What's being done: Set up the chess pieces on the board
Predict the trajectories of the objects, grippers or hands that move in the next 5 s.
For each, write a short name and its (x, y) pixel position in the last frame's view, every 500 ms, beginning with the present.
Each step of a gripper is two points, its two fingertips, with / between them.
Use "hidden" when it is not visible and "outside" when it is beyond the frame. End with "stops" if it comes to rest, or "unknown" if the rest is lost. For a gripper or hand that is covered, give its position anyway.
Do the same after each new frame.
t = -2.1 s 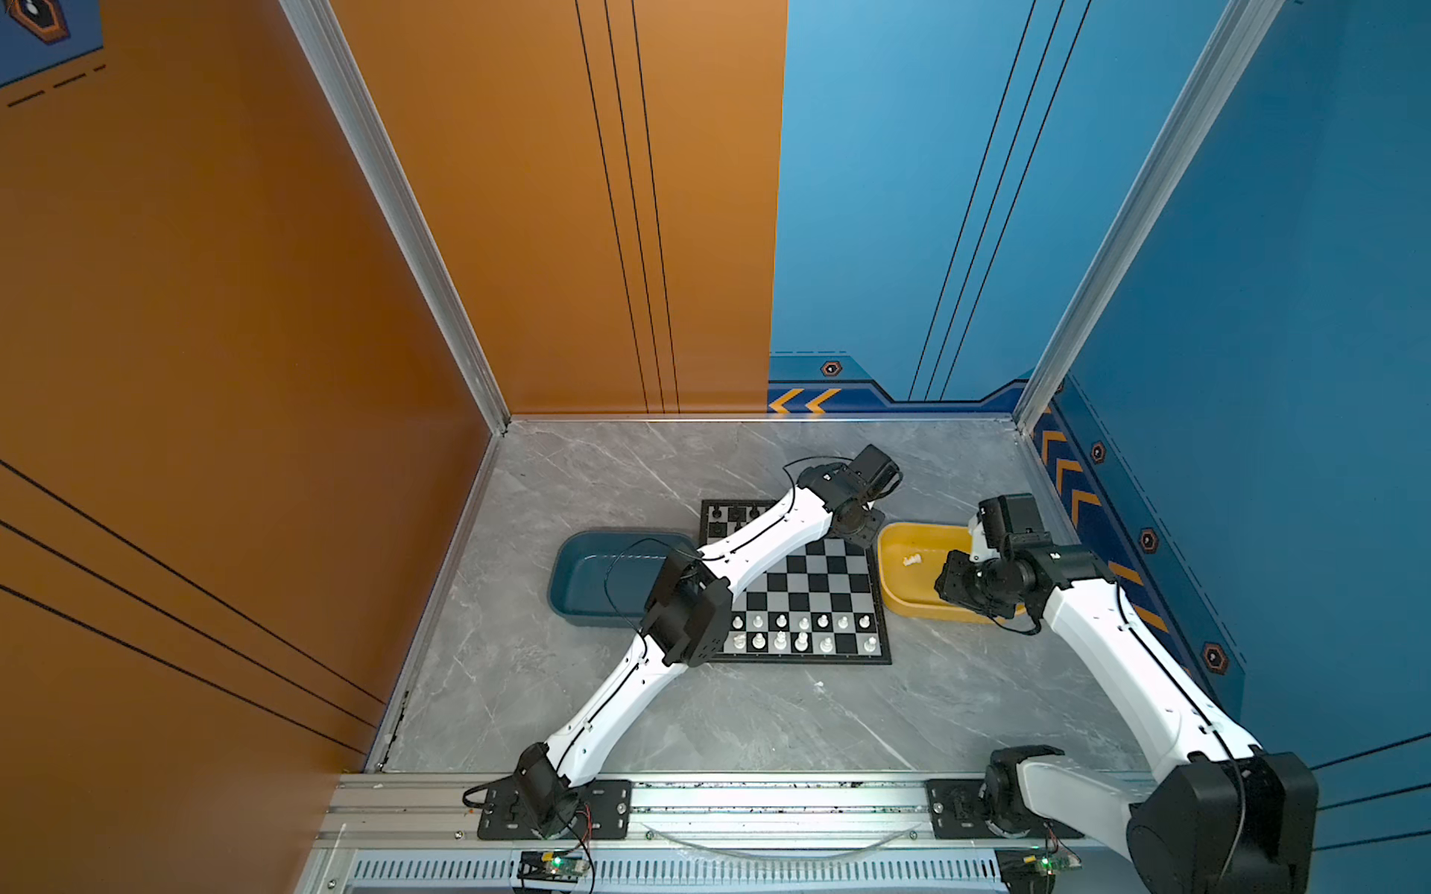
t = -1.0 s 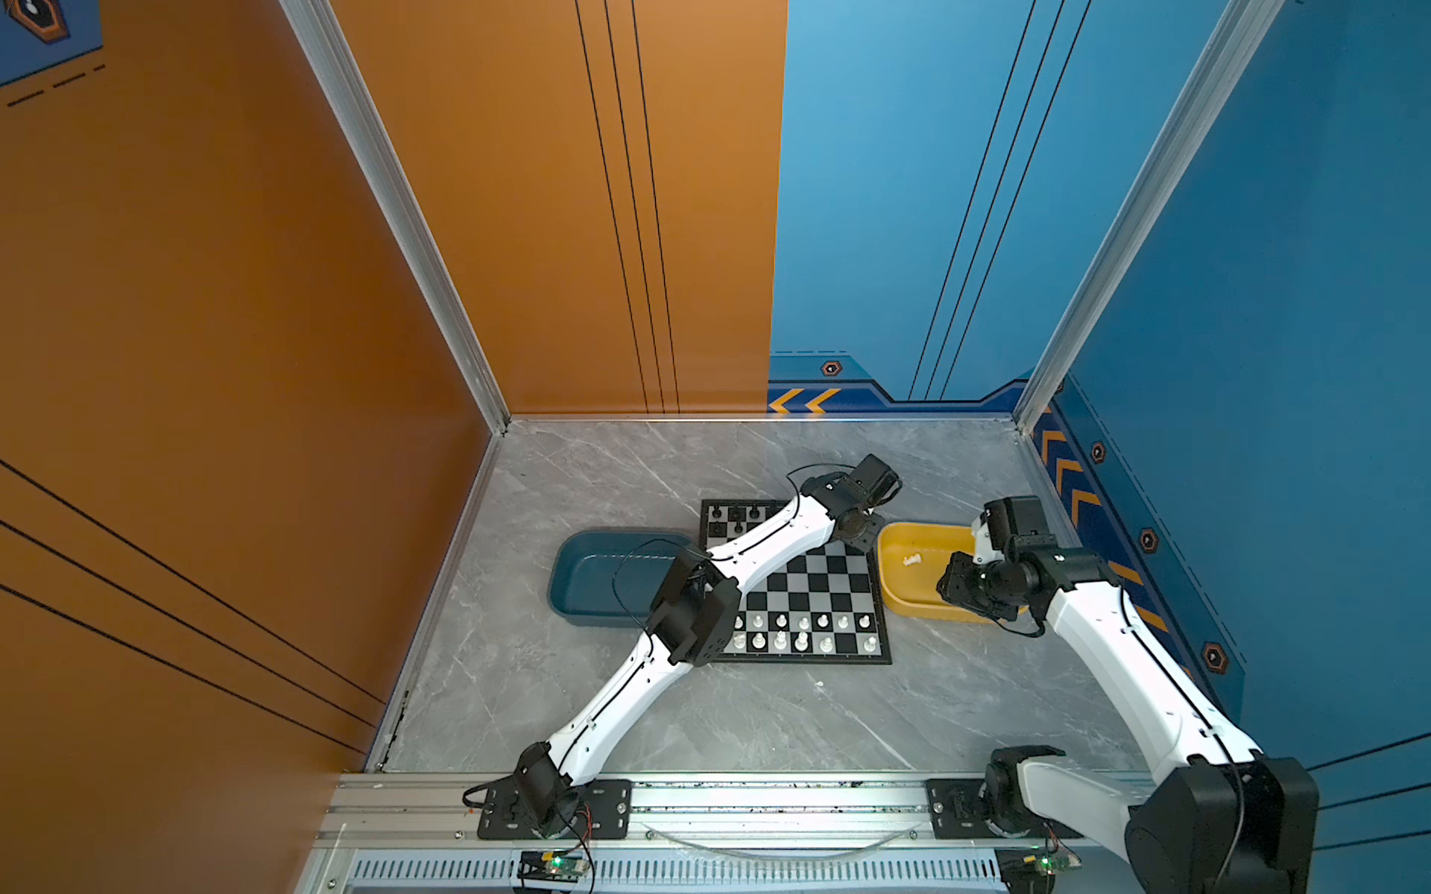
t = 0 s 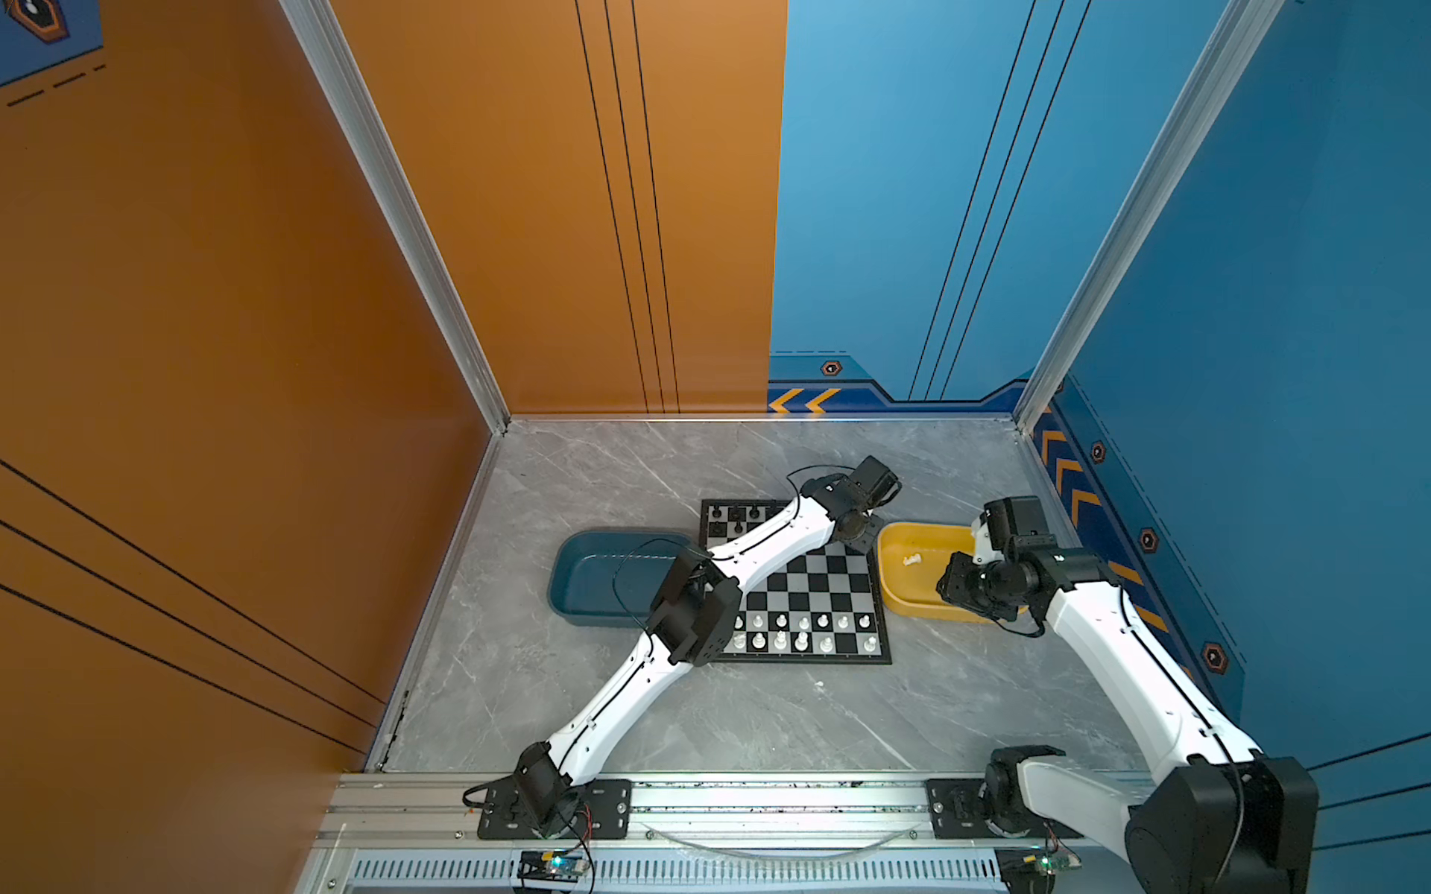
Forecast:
robot's left gripper: (852, 527)/(860, 531) (849, 518)/(857, 522) (843, 482)/(852, 487) (769, 468)/(779, 471) (719, 463)/(730, 464) (731, 474)/(740, 475) stops
robot's right gripper: (938, 587)/(957, 595) (938, 588)/(957, 595) (940, 572)/(959, 580) (938, 560)/(958, 567) (923, 555)/(942, 561) (914, 554)/(932, 560) (910, 551)/(927, 558) stops

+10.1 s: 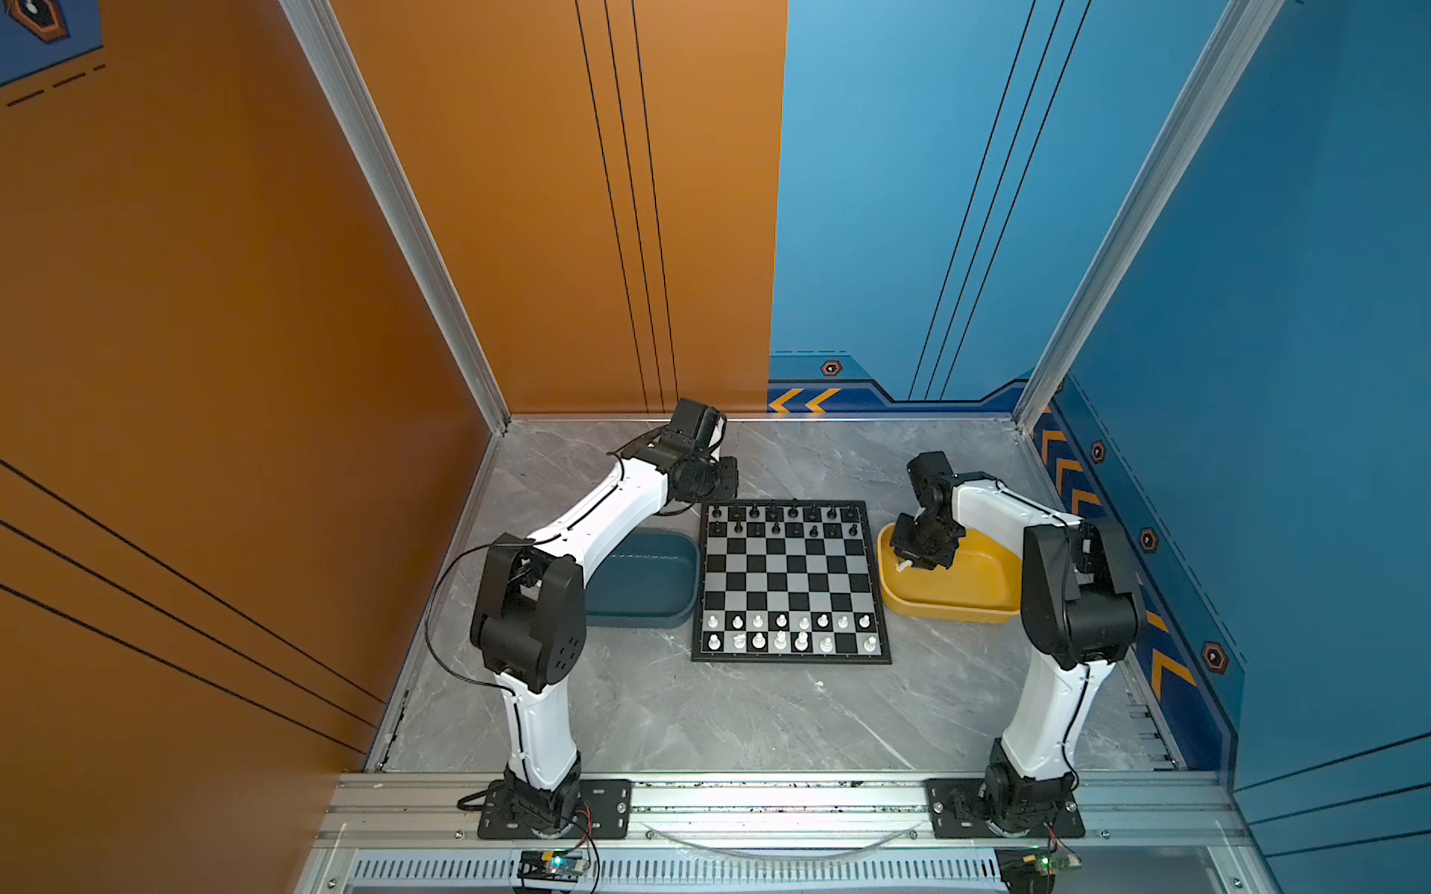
white pawn: (903, 565) (901, 566) (903, 571) (905, 572) (906, 571) (906, 570) (913, 554) (922, 537) (933, 523) (935, 514) (932, 508)
robot's left gripper: (725, 487)/(733, 486) (726, 487)/(733, 486) (727, 487)/(734, 487) (727, 487)/(734, 487) (727, 487)/(734, 487) (727, 487)/(734, 487) (741, 485)/(750, 485) (798, 488)/(810, 491) (870, 513)/(881, 522) (900, 526)/(911, 535) (907, 520)/(918, 529)
robot's right gripper: (901, 561)/(911, 565) (894, 562)/(908, 566) (899, 570)/(915, 577) (901, 568)/(917, 575) (903, 563)/(916, 569) (904, 562)/(912, 565) (908, 554)/(916, 558) (923, 525)/(931, 530) (940, 512)/(947, 518) (938, 500)/(945, 506) (937, 492)/(943, 498)

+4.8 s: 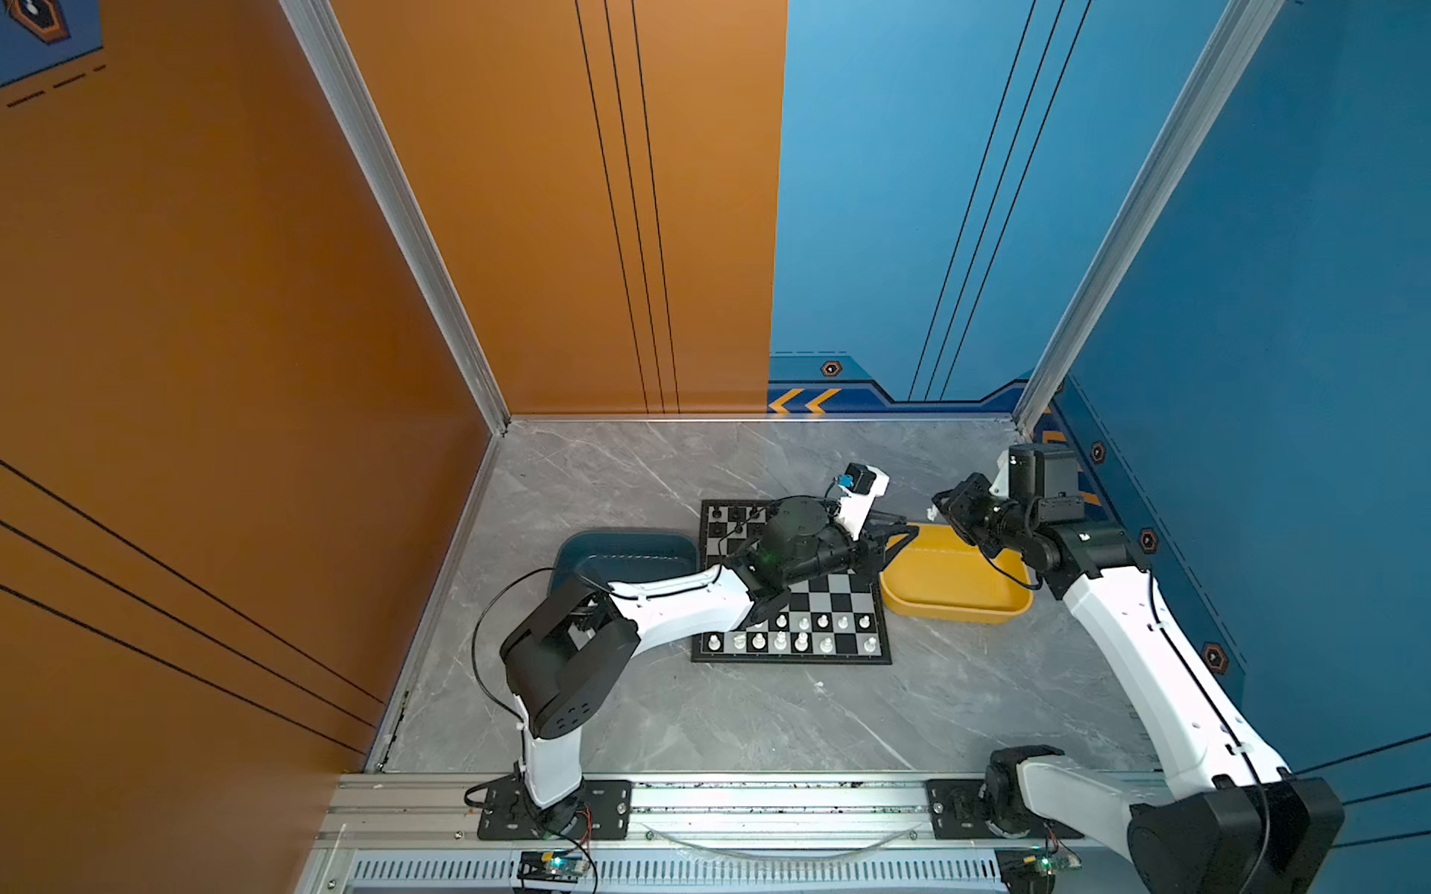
white pawn: (932, 512) (932, 505) (932, 502) (931, 501) (929, 501) (928, 501) (928, 498) (928, 496) (928, 493) (912, 490) (873, 468)
robot's left gripper: (907, 523)/(918, 532) (913, 517)/(925, 527) (920, 513)/(933, 524) (920, 509)/(935, 520) (925, 501)/(939, 511) (925, 502)/(936, 510) (925, 499)/(934, 506) (928, 500)/(931, 502) (926, 497)/(928, 498) (911, 494)/(913, 495) (870, 473)/(872, 474)

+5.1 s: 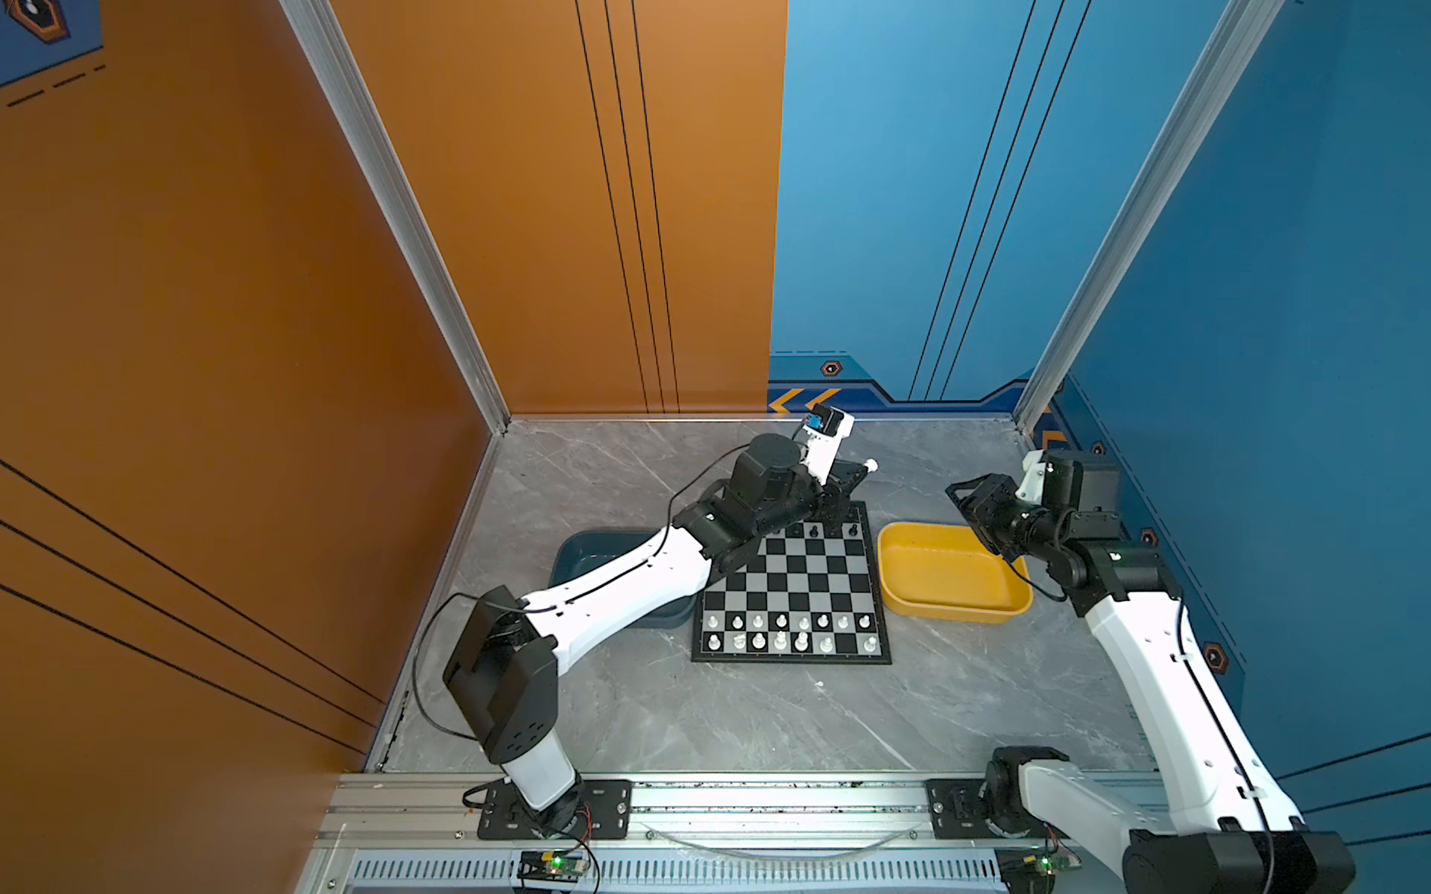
robot's left gripper: (864, 471)/(866, 472) (800, 518)/(802, 519) (799, 561)/(801, 563) (827, 594)/(829, 596) (842, 618)/(844, 621) (847, 629)/(849, 631) (846, 636)/(847, 639) stops
robot's right gripper: (949, 489)/(963, 509) (945, 501)/(960, 519) (935, 523)/(953, 541) (929, 531)/(948, 548) (931, 537)/(949, 554) (941, 539)/(959, 558) (951, 546)/(969, 566) stops

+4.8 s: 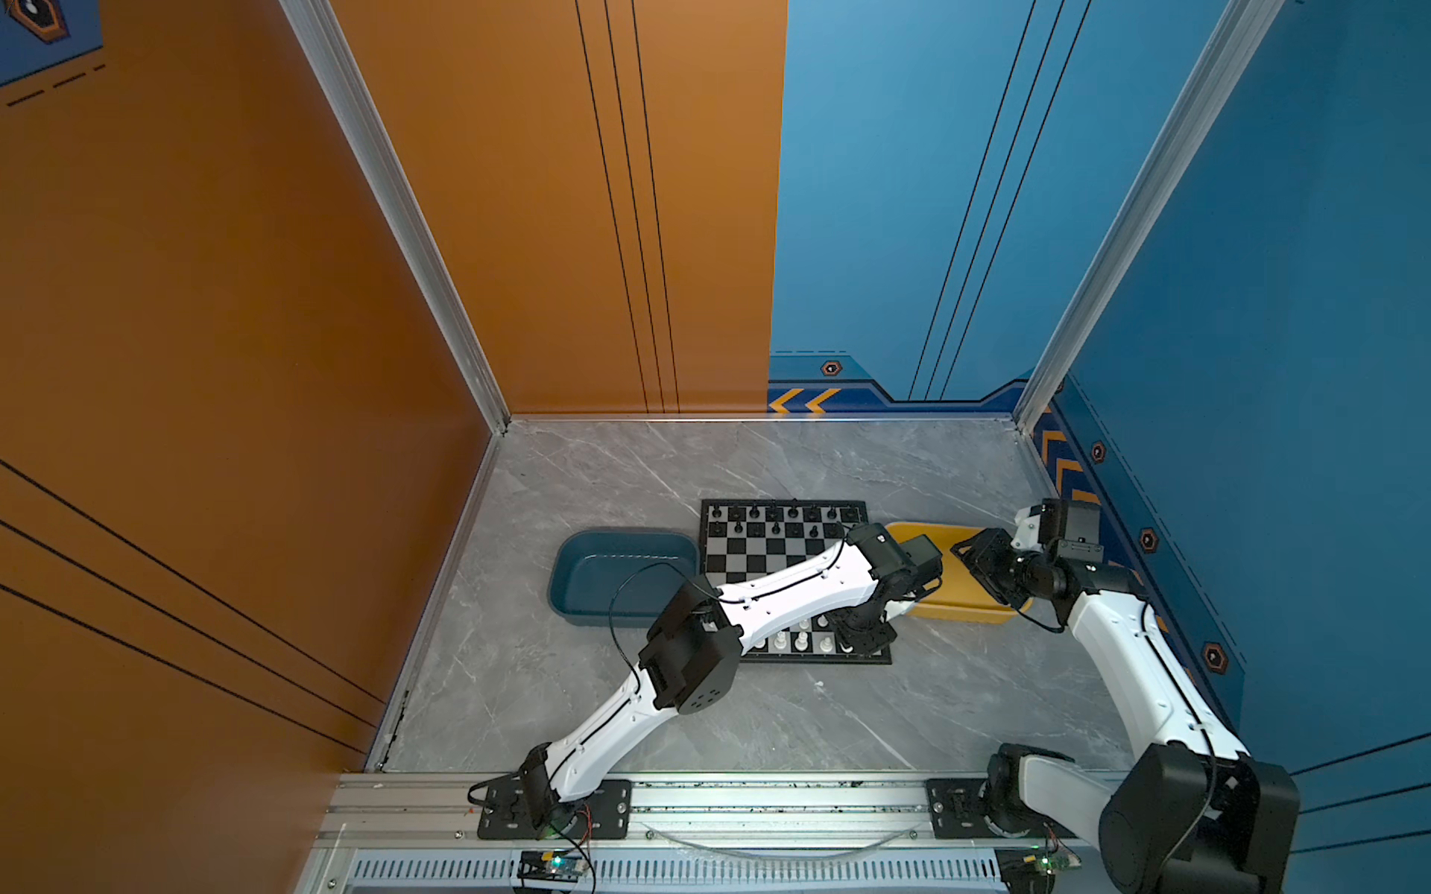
robot's left gripper: (848, 644)/(849, 646) (848, 642)/(849, 645) (848, 643)/(849, 646) (846, 644)/(848, 646) (848, 644)/(849, 646) (845, 642)/(850, 650) (843, 643)/(850, 653) (841, 638)/(851, 653) (843, 629)/(854, 647) (846, 616)/(857, 634) (833, 547)/(849, 568)

